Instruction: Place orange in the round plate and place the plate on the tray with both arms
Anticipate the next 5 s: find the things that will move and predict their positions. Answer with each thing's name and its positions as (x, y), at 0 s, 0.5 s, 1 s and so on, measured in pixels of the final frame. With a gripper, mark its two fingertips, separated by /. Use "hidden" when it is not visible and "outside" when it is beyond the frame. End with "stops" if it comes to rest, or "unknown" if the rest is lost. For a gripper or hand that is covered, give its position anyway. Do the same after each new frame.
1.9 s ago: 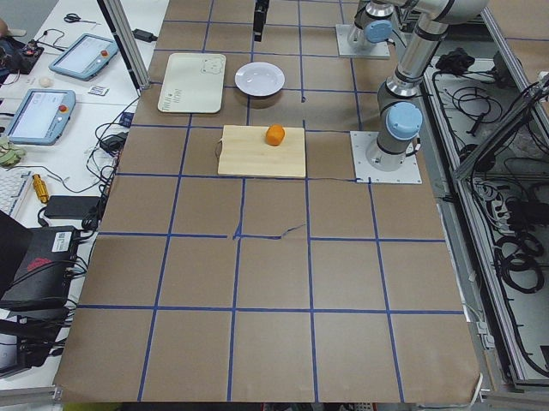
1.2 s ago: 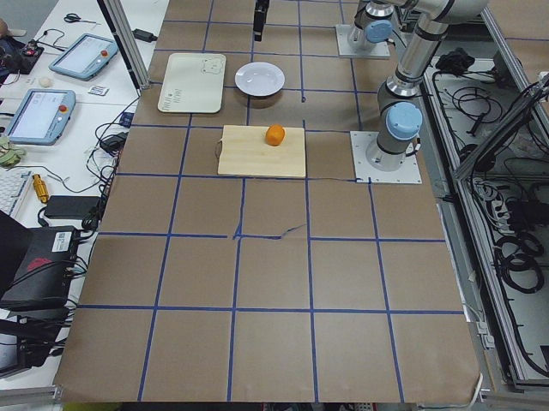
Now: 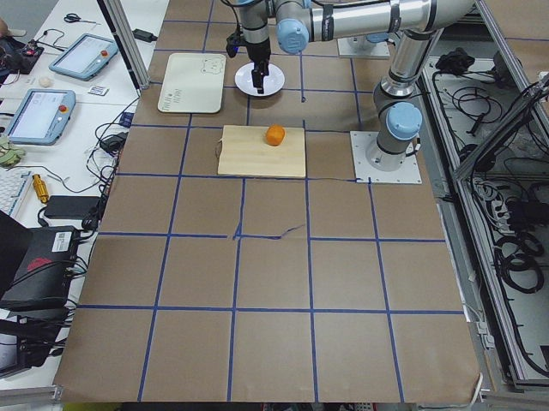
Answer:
orange: (274, 135) (274, 135) (270, 132) (266, 129) (262, 113) (259, 91) (257, 74) (260, 77) stops
robot's left gripper: (263, 100)/(267, 84) (271, 131)/(278, 116) (273, 140)/(280, 126) (264, 134)/(269, 123) (253, 107)/(253, 94) (254, 83)/(250, 72) (263, 78)/(257, 68) (267, 80)/(260, 70) (259, 65)/(252, 50) (260, 41)/(258, 24) (264, 28)/(266, 10)
robot's right gripper: outside outside outside outside outside outside outside outside outside (246, 22)/(248, 16) (253, 52)/(254, 49)

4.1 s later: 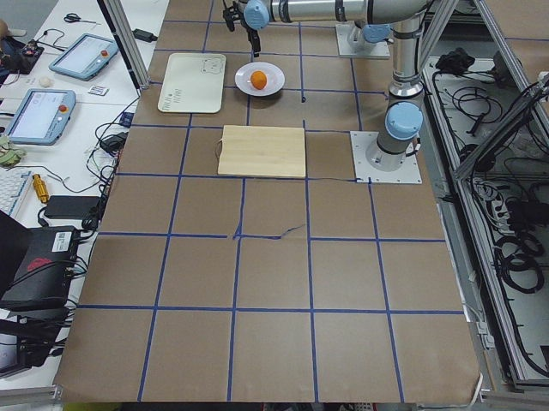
orange: (258, 80) (258, 80) (258, 80) (258, 80) (258, 80) (258, 80) (258, 82) (253, 80) (237, 76) (214, 73) (199, 71)
white round plate: (260, 79) (260, 79) (260, 79) (260, 79) (260, 79) (260, 79) (259, 81) (254, 79) (235, 75) (209, 72) (190, 70)
robot's left gripper: (257, 57)/(252, 42) (262, 37)/(262, 20) (265, 27)/(268, 10) (266, 38)/(271, 21) (257, 42)/(266, 27) stops
robot's right gripper: outside (248, 33)/(249, 28) (255, 57)/(256, 54) (261, 67)/(262, 65) (263, 71)/(266, 69) (265, 74)/(269, 73) (266, 77)/(268, 76) (264, 75)/(264, 75) (246, 63)/(246, 63) (217, 60)/(217, 60) (201, 67)/(202, 67)

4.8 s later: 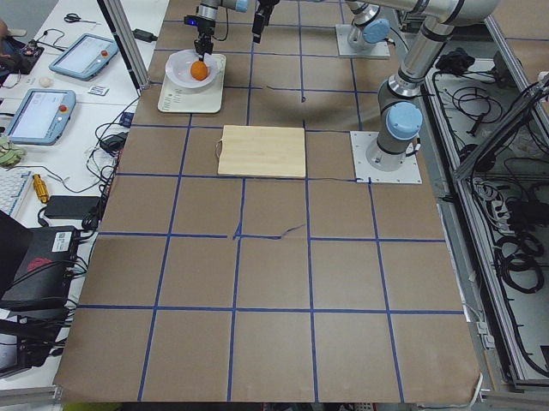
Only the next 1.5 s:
robot's right gripper: (202, 65)/(203, 65) (199, 67)/(203, 67) (195, 49)/(204, 47) (212, 16)/(219, 9)

